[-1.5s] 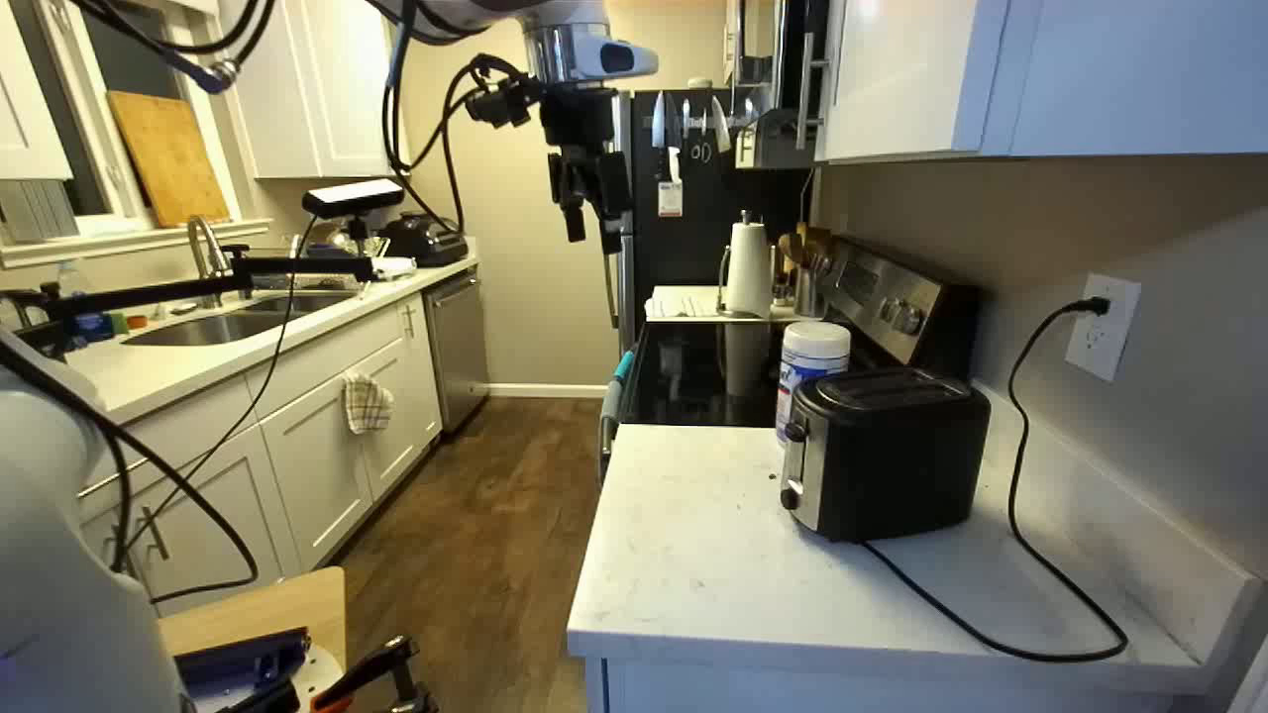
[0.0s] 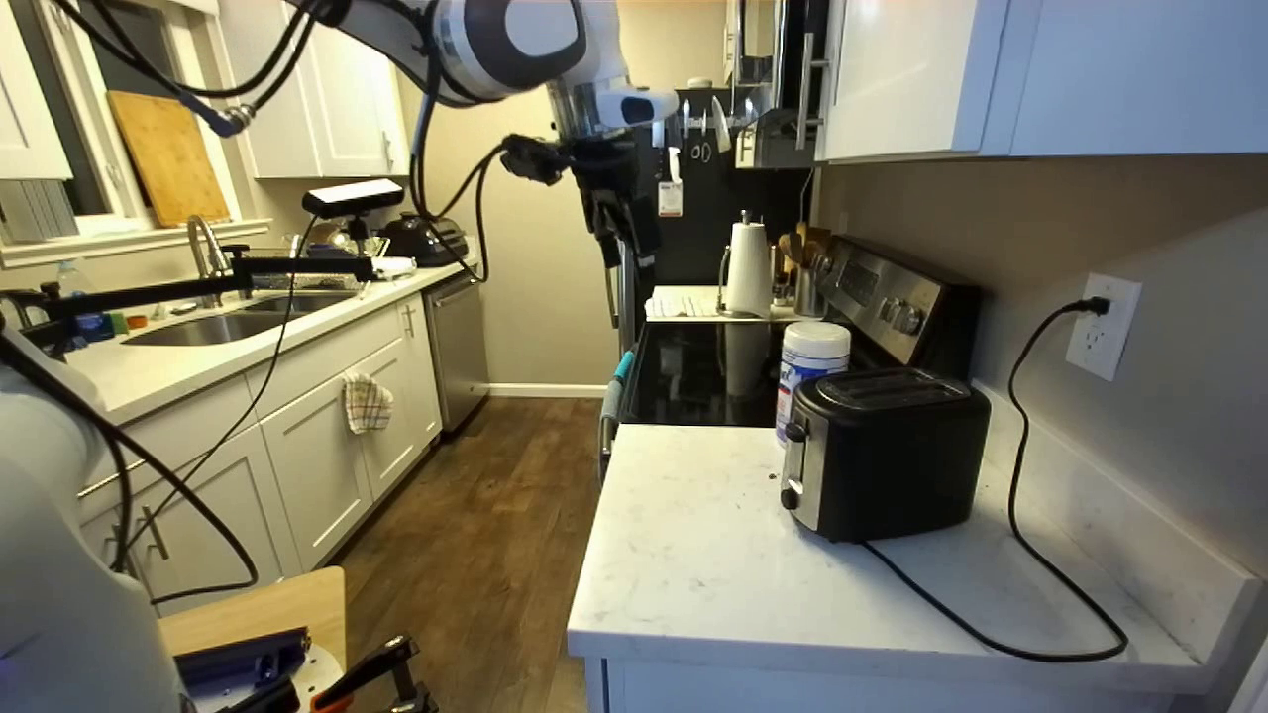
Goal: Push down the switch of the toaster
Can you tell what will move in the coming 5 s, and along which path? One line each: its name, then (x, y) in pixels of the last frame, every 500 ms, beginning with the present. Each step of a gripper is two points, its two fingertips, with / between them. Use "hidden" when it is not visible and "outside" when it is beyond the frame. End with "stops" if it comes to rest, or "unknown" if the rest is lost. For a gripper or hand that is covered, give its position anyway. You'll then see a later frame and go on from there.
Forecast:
gripper: (646, 283)/(616, 268) (669, 334)/(641, 314) (669, 333)/(641, 313) (668, 341)/(640, 320) (681, 371)/(664, 354) (704, 382)/(700, 378) (735, 393)/(735, 393) (769, 412)/(769, 412) (782, 423)/(782, 423) (785, 425)/(784, 425) (792, 434)/(792, 434)

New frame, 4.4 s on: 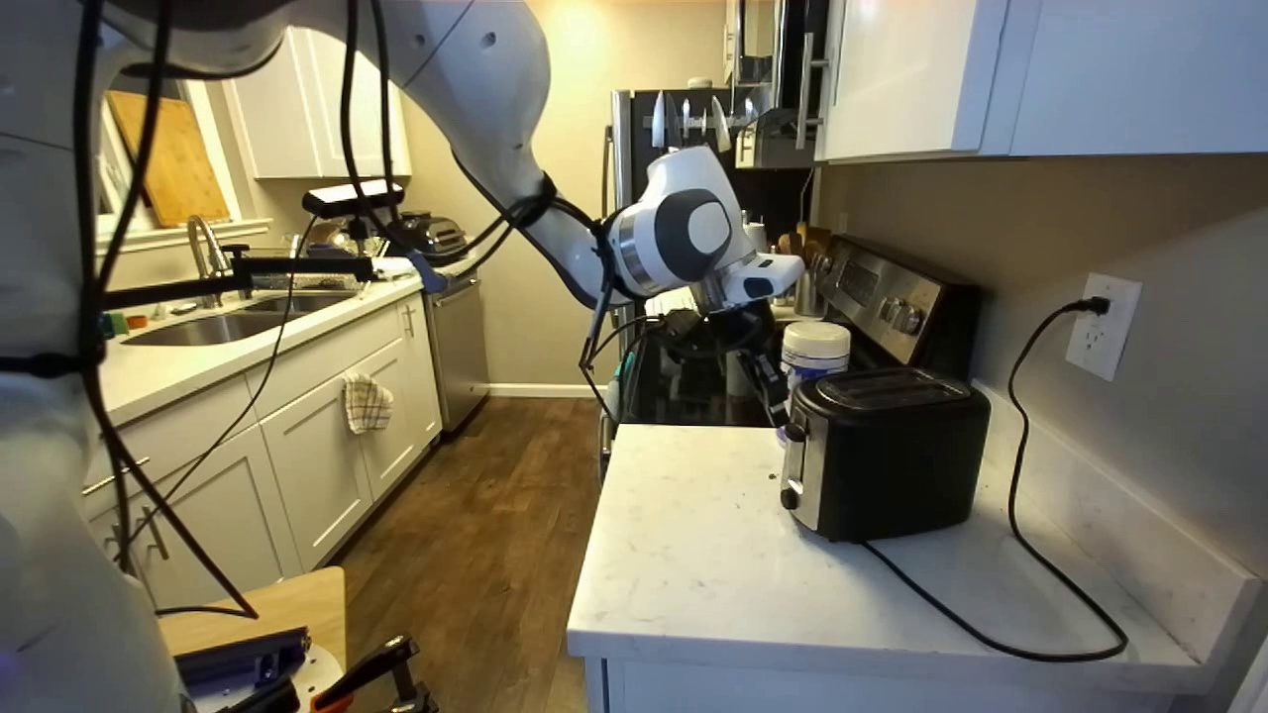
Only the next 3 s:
black toaster lever: (795, 430) (795, 439) (792, 457) (790, 472) stops
gripper: (783, 424)/(783, 424) (792, 433)/(792, 432) (790, 448)/(790, 448) (788, 471)/(788, 471) (787, 473)/(787, 473) (790, 470)/(790, 470) (765, 440)/(765, 440)

